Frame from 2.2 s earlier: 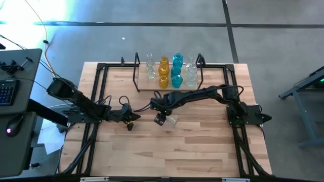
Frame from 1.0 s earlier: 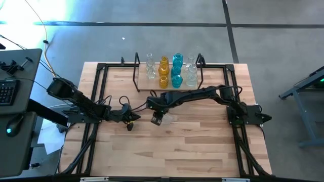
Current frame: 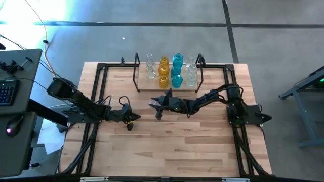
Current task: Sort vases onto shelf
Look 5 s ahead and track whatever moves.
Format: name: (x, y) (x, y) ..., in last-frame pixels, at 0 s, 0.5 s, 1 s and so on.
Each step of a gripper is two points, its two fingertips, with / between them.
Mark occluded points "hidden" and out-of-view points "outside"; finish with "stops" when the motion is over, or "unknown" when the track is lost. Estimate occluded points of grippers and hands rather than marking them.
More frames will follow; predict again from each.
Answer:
small clear glass vase: (155, 105) (155, 106) (156, 107) (156, 107) (156, 107) (156, 107) (156, 106) (154, 99) (152, 88) (150, 84) (149, 81)
robot's left gripper: (140, 117)/(140, 117) (140, 116)/(140, 116) (148, 110)/(148, 111) (152, 102)/(155, 106) (153, 99)/(156, 105) (157, 100)/(160, 106) (157, 101)/(159, 106) (157, 99)/(158, 104) (153, 82)/(155, 85) (150, 76)/(153, 80) (150, 76)/(153, 79)
robot's right gripper: (149, 103)/(151, 100) (148, 105)/(151, 98) (158, 100)/(160, 95) (173, 98)/(173, 97) stops

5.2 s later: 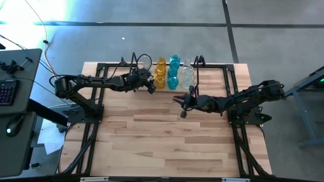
robot's left gripper: (150, 75)/(154, 80) (151, 74)/(155, 79) (149, 72)/(153, 78) (147, 72)/(151, 77) (149, 77)/(151, 81) (148, 96)/(148, 96) (144, 99)/(144, 99) (142, 96)/(142, 96) (139, 92)/(139, 92) (137, 89)/(137, 89) (137, 92)/(137, 92)
robot's right gripper: (173, 99)/(173, 98) (173, 99)/(173, 98) (173, 99)/(173, 98) (173, 99)/(173, 98) (178, 100)/(178, 99) (192, 101)/(192, 101) (194, 95)/(194, 95) (193, 96)/(193, 96) (195, 89)/(195, 89) (194, 88)/(194, 88) (191, 91)/(191, 91)

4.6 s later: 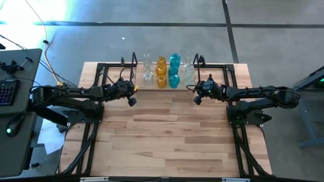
robot's left gripper: (136, 89)/(136, 89) (138, 94)/(138, 94) (134, 96)/(134, 96) (130, 96)/(130, 96) (127, 94)/(127, 94) stops
robot's right gripper: (194, 88)/(194, 88) (190, 93)/(190, 93) (196, 95)/(196, 95) (204, 93)/(204, 93) (205, 90)/(205, 90) (207, 85)/(207, 85) stops

